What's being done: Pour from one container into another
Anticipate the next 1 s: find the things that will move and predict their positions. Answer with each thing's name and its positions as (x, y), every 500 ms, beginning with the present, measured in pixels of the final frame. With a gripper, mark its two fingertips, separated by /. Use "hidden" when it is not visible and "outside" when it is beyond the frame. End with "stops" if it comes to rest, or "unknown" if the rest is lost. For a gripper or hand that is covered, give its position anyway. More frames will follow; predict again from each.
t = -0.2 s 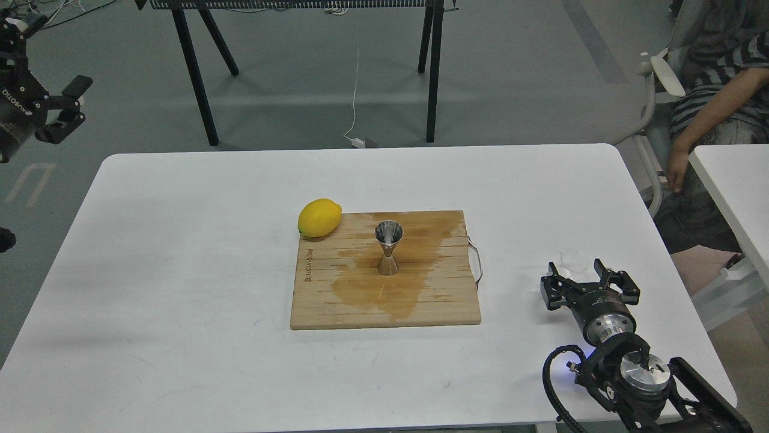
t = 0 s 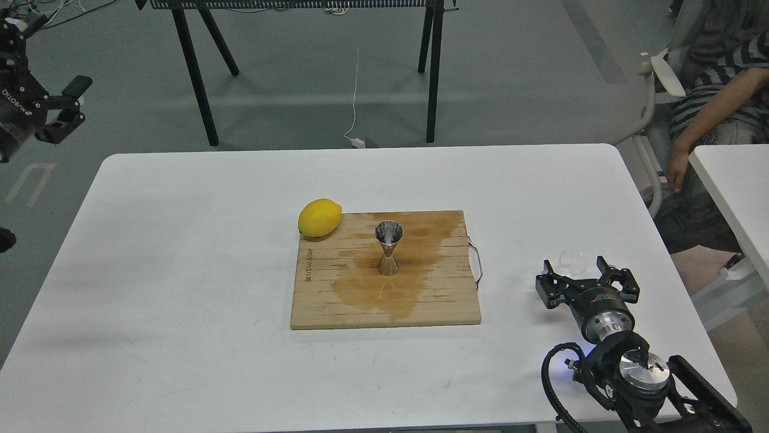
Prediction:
robot's right gripper: (599, 260)/(550, 263) (655, 202)/(598, 213) (624, 92)/(576, 133)

